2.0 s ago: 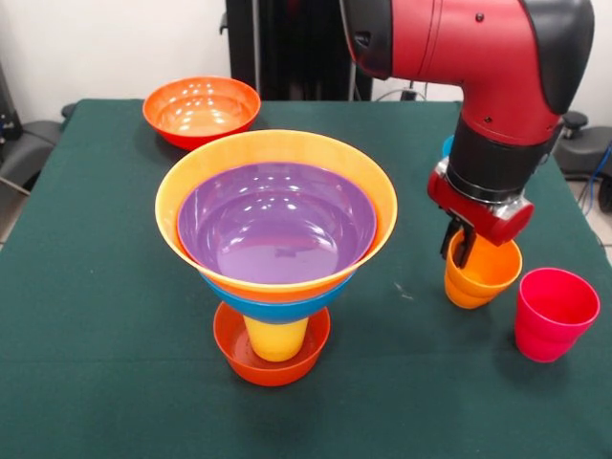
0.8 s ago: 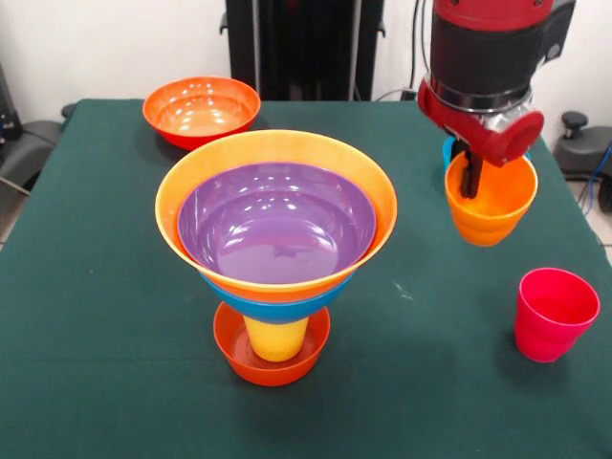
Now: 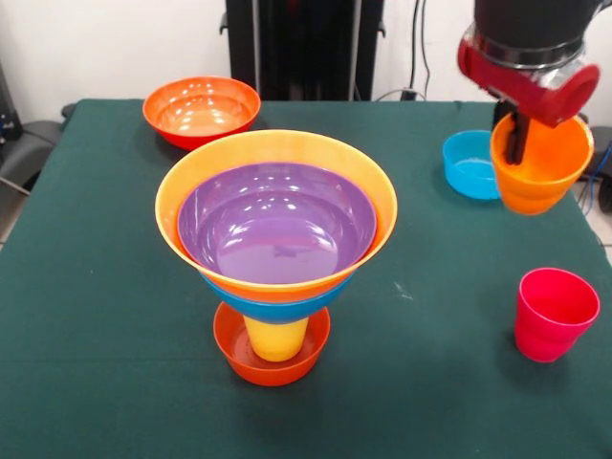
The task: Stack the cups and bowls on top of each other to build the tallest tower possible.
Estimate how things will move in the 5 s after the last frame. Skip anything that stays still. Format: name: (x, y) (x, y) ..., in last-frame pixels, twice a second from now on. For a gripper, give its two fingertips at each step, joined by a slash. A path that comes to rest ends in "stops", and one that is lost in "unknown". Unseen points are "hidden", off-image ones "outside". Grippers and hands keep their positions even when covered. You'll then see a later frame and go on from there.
orange cup: (540, 161) (586, 122) (591, 111) (576, 101) (557, 96) (520, 96) (448, 92) (379, 92) (321, 97) (326, 109) (337, 123)
gripper: (504, 162)/(504, 162) (548, 124)/(548, 124) (551, 115)/(551, 115) (530, 108)/(530, 108) (515, 103)/(515, 103) (468, 105)/(468, 105) (416, 103)/(416, 103) (346, 90)/(346, 90) (299, 97)/(299, 97) (296, 113)/(296, 113) (311, 127)/(311, 127)

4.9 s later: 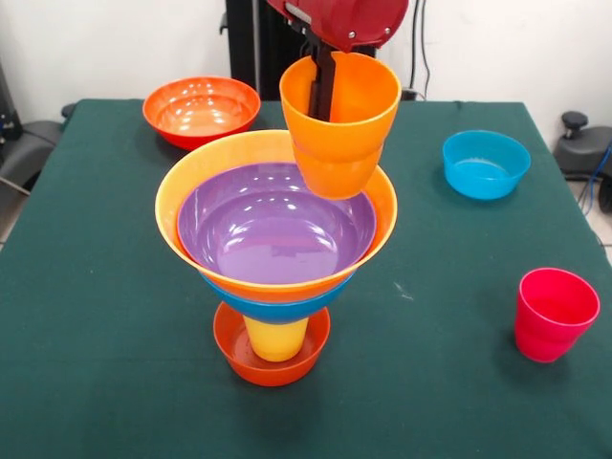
orange cup: (339, 122) (328, 126) (301, 127) (281, 128) (292, 130) (307, 133) (306, 136) (292, 141) (274, 149) (270, 159) (269, 165)
gripper: (307, 123)/(307, 123) (306, 129)/(306, 129) (273, 130)/(273, 130) (255, 131)/(255, 131) (264, 132)/(264, 132) (279, 136)/(279, 136) (281, 139)/(281, 139) (267, 141)/(267, 141) (253, 149)/(253, 149) (248, 159)/(248, 159) (246, 164)/(246, 164)

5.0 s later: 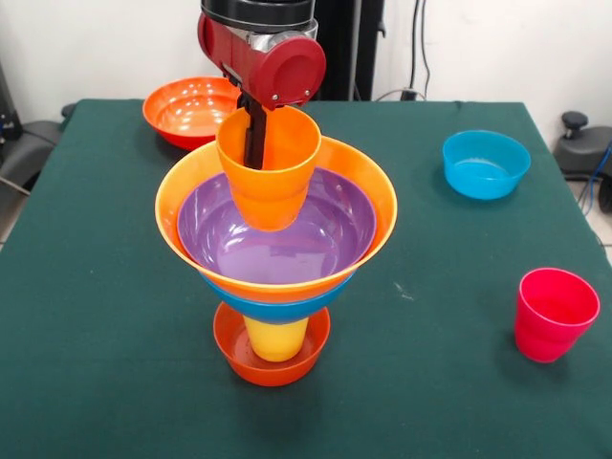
orange cup: (269, 165) (270, 172) (277, 177) (293, 180) (302, 181) (304, 182) (304, 183) (303, 183) (300, 183) (297, 184) (292, 186)
gripper: (246, 164)/(246, 164) (245, 173)/(245, 173) (254, 178)/(254, 178) (269, 181)/(269, 181) (276, 182)/(276, 182) (278, 183)/(278, 183) (279, 184)/(279, 184) (278, 184)/(278, 184) (276, 183)/(276, 183) (273, 184)/(273, 184) (267, 187)/(267, 187)

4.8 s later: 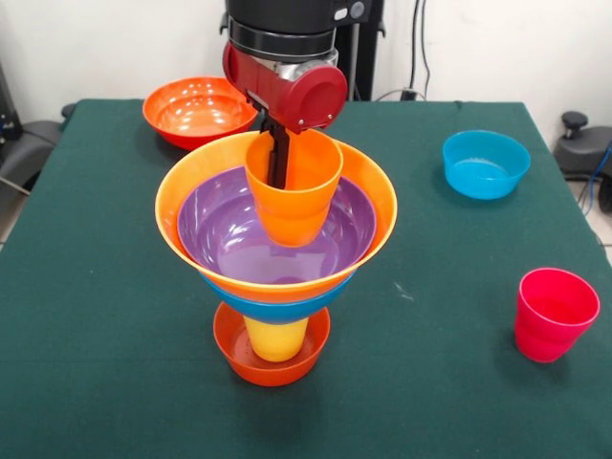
orange cup: (294, 186) (291, 187) (289, 190) (287, 194) (287, 196) (289, 195) (291, 193) (291, 192) (289, 192) (286, 194) (253, 195)
gripper: (270, 186)/(270, 186) (266, 187)/(266, 187) (265, 190)/(265, 190) (263, 194)/(263, 194) (264, 198)/(264, 198) (264, 197)/(264, 197) (270, 194)/(270, 194) (270, 192)/(270, 192) (269, 192)/(269, 192) (265, 195)/(265, 195) (240, 197)/(240, 197)

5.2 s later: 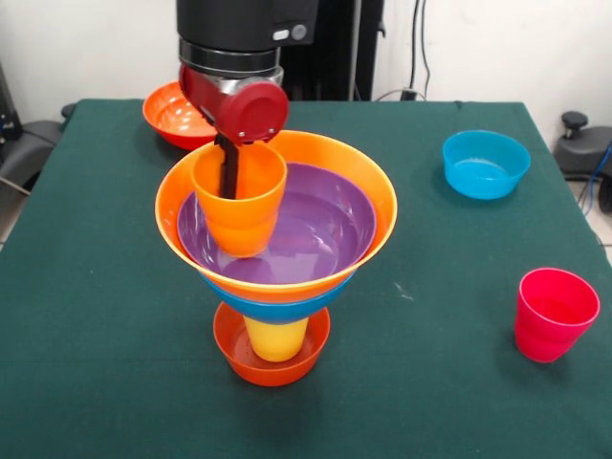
orange cup: (239, 196) (203, 197) (203, 196) (229, 195) (245, 197) (248, 197) (252, 197) (264, 198) (268, 199) (267, 199) (263, 201)
purple bowl: (276, 226) (266, 226) (259, 221) (269, 226) (269, 231) stops
large yellow-orange bowl: (275, 215) (264, 215) (257, 210) (269, 216) stops
dark blue bowl: (276, 265) (268, 265) (263, 260) (271, 266) stops
gripper: (225, 198)/(225, 198) (189, 198)/(189, 198) (188, 197)/(188, 197) (215, 195)/(215, 195) (230, 197)/(230, 197) (232, 197)/(232, 197) (237, 198)/(237, 198) (246, 199)/(246, 199) (250, 200)/(250, 200) (250, 200)/(250, 200) (246, 203)/(246, 203)

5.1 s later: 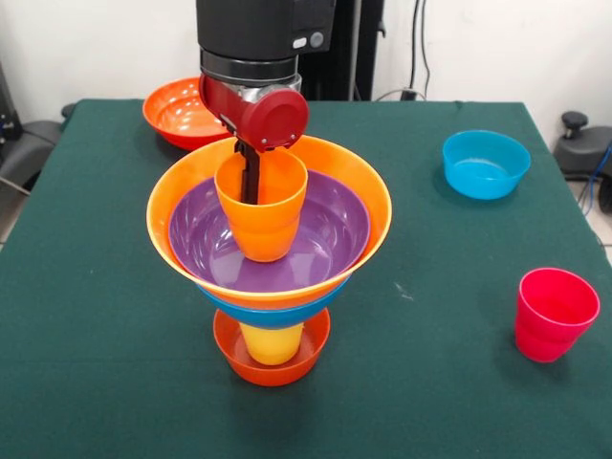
orange cup: (262, 202) (266, 203) (275, 209) (278, 213) stops
gripper: (244, 203)/(244, 203) (246, 204)/(246, 204) (256, 206)/(254, 204) (266, 215)/(244, 195) (266, 215)/(244, 195) (260, 211)/(239, 192) (261, 203)/(240, 184) (280, 180)/(257, 162) (283, 153)/(258, 134) (277, 112)/(251, 95) (287, 26)/(259, 9)

